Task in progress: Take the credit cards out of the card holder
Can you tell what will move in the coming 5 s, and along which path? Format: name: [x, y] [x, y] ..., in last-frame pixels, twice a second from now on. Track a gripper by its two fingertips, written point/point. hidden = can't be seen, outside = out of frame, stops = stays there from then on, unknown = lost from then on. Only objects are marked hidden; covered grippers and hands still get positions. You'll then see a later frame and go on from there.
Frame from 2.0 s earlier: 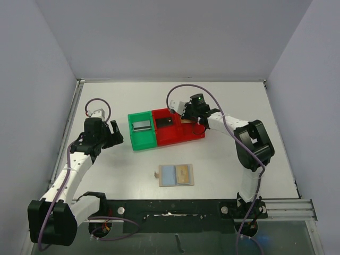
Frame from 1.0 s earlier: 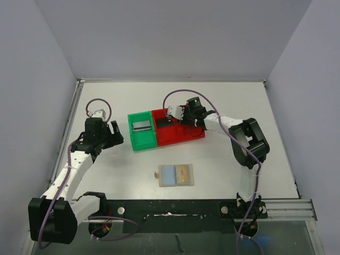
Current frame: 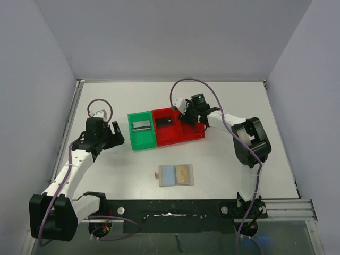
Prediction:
green and red three-bin tray: [166, 127] [166, 127] [166, 127] [166, 127] [166, 127] [166, 127] [168, 127] [171, 127] [181, 125] stops
gold card with black stripe: hidden hidden [188, 119] [188, 119] [188, 119] [188, 119] [189, 118] [191, 119] hidden [203, 121] [203, 121]
robot's right gripper: [186, 120]/[190, 112] [186, 116]/[192, 108] [187, 113]/[189, 112] [185, 122]/[188, 122] [186, 123]/[189, 123] [186, 123]/[189, 123] [185, 123]/[191, 123] [192, 128]/[199, 128] [200, 128]/[208, 130] [198, 115]/[209, 117] [199, 124]/[203, 124]

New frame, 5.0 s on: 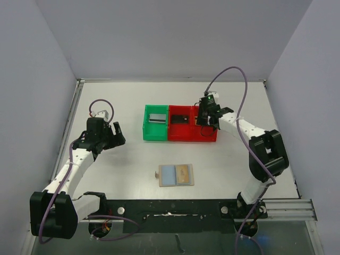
robot's left gripper: [111, 143]/[125, 139] [111, 143]/[125, 139] [111, 143]/[125, 139] [111, 143]/[125, 139] [111, 143]/[125, 139] [111, 143]/[125, 139] [111, 143]/[125, 139] [111, 143]/[125, 139] [110, 141]/[124, 137] [126, 138]/[137, 133] [161, 151]/[170, 151]
robot's right gripper: [199, 122]/[203, 123] [199, 125]/[202, 125] [200, 123]/[203, 124] [199, 122]/[203, 123] [197, 115]/[205, 117] [188, 122]/[195, 122] [189, 124]/[193, 124] [188, 124]/[195, 124] [192, 111]/[210, 113] [193, 138]/[205, 143] [182, 153]/[193, 157]

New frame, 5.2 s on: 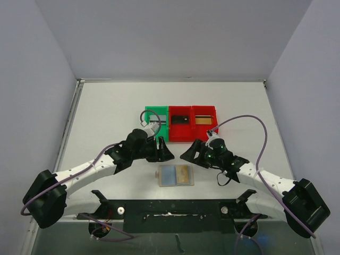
robot's left gripper: [166, 157]/[174, 156] [169, 161]/[175, 160] [169, 164]/[175, 162] [169, 164]/[175, 162] [171, 166]/[175, 165] [173, 170]/[176, 169] [173, 171]/[176, 170] [173, 173]/[175, 172] [174, 174]/[176, 173] [174, 174]/[174, 174] [173, 174]/[173, 174]
robot's right gripper: [181, 157]/[190, 161] [184, 163]/[190, 166] [186, 163]/[192, 167] [186, 164]/[191, 167] [185, 170]/[188, 172] [185, 171]/[188, 173] [184, 170]/[186, 171] stops

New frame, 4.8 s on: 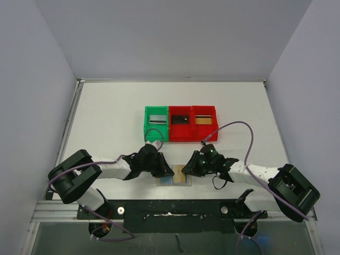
gold credit card: [179, 174] [177, 174] [176, 174] [176, 174] [175, 174] [172, 174] [171, 174] [171, 174] [170, 173] [166, 168] [162, 161]
robot's left gripper: [174, 174]/[174, 174] [172, 174]/[172, 174] [171, 174]/[171, 174] [170, 175]/[171, 174] [171, 175]/[172, 174] [166, 173]/[166, 173] [166, 173]/[166, 173] [167, 174]/[169, 173] [169, 172]/[169, 172] [164, 168]/[164, 168] [161, 160]/[161, 160]
robot's right gripper: [182, 171]/[184, 172] [182, 171]/[184, 172] [182, 170]/[184, 170] [178, 171]/[180, 172] [178, 171]/[180, 172] [178, 171]/[180, 172] [174, 169]/[177, 170] [173, 172]/[176, 173] [173, 172]/[176, 173] [173, 163]/[181, 164] [178, 147]/[189, 149]

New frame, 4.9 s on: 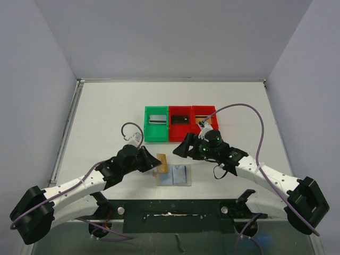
gold credit card: [162, 163] [163, 157] [163, 151] [165, 152] [166, 151] [167, 150] [169, 147] [170, 146] [172, 147] [176, 142] [191, 130]
robot's left gripper: [161, 162]/[161, 162] [162, 157]/[162, 157] [161, 151]/[161, 151] [164, 151]/[164, 151] [164, 151]/[164, 151] [165, 149]/[165, 149] [165, 151]/[165, 150] [166, 150]/[166, 150] [169, 150]/[169, 150] [169, 151]/[170, 151] [149, 142]/[158, 141]
robot's right gripper: [174, 152]/[185, 154] [189, 139]/[199, 142] [187, 142]/[192, 144] [179, 147]/[182, 148] [175, 150]/[176, 150] [172, 150]/[172, 150] [172, 149]/[172, 149] [173, 148]/[173, 148] [175, 146]/[175, 146] [178, 146]/[178, 146] [197, 124]/[197, 124]

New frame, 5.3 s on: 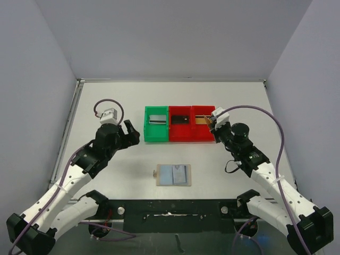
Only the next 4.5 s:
gold credit card: [208, 122] [201, 121] [202, 120] [203, 120] hidden hidden hidden hidden [200, 119] [200, 119]
robot's left gripper: [123, 137]/[139, 133] [104, 141]/[119, 136] [106, 139]/[121, 134] [106, 138]/[121, 134] [106, 138]/[122, 134] [107, 138]/[122, 134] [107, 138]/[123, 134] [108, 138]/[123, 135] [109, 139]/[124, 135] [120, 140]/[133, 138]
robot's right gripper: [209, 125]/[209, 125] [206, 122]/[206, 122] [206, 119]/[206, 119] [204, 112]/[204, 112] [200, 115]/[201, 114] [201, 118]/[203, 114] [199, 118]/[202, 112] [199, 117]/[203, 111] [203, 109]/[214, 105] [203, 125]/[216, 128]

